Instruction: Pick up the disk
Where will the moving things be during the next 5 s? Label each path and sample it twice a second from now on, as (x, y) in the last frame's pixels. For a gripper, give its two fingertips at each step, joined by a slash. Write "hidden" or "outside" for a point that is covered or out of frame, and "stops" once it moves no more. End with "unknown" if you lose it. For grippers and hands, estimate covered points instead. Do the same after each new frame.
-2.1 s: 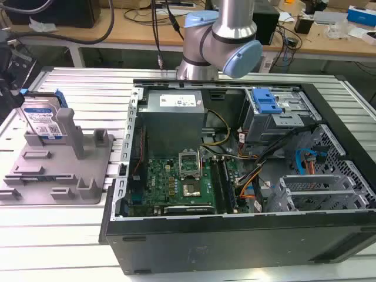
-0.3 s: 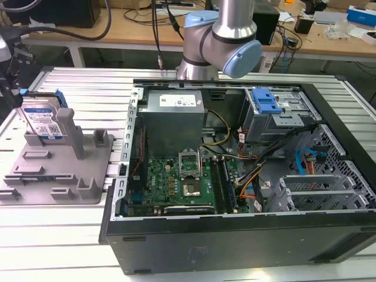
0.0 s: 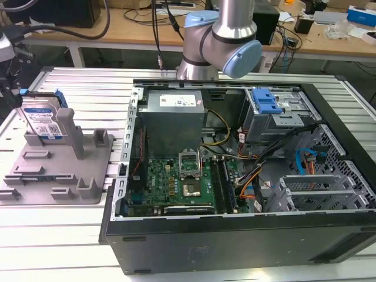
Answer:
black robot gripper: (17, 107)/(0, 100) (16, 108)/(0, 102) (16, 108)/(0, 104) (19, 106)/(0, 106) (27, 103)/(0, 107) (28, 101)/(0, 109) (28, 100)/(1, 111) (27, 100)/(2, 112) (25, 99)/(3, 114) (24, 98)/(5, 115) (23, 98)/(7, 115)

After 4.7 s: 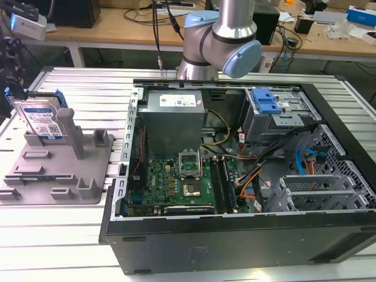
black robot gripper: (23, 98)/(5, 116) (24, 97)/(7, 115) (24, 97)/(9, 113) (25, 96)/(11, 112) (26, 95)/(13, 111) (25, 93)/(14, 108) (25, 90)/(15, 104) (24, 87)/(15, 100) (23, 85)/(16, 97) stops

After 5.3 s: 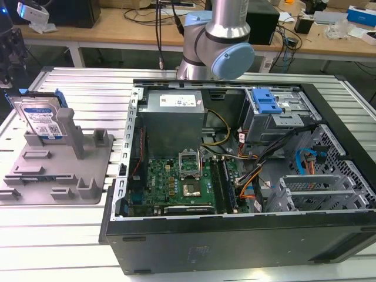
black robot gripper: (22, 86)/(15, 97) (22, 88)/(15, 98) (22, 89)/(15, 99) (22, 90)/(16, 101) (22, 92)/(16, 103) (22, 93)/(17, 104) (23, 95)/(17, 105) (23, 96)/(18, 106) (24, 98)/(19, 108) (24, 99)/(20, 110) (25, 100)/(22, 111)

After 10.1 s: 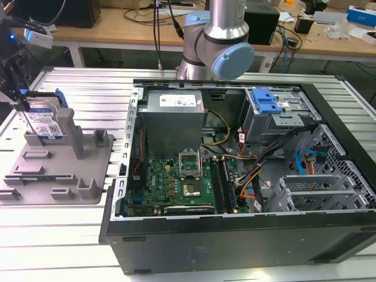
hard disk in blue caddy: (43, 118) (43, 118) (43, 118) (43, 118) (42, 114) (38, 104) (32, 91) (26, 77) (18, 62) (10, 44) (8, 38)
black robot gripper: (26, 103)/(23, 112) (26, 103)/(24, 112) (26, 104)/(24, 112) (26, 104)/(24, 112) (24, 100)/(22, 108) (18, 89)/(15, 96) (11, 74)/(8, 82) (4, 58)/(2, 67) (0, 45)/(0, 53) outside outside

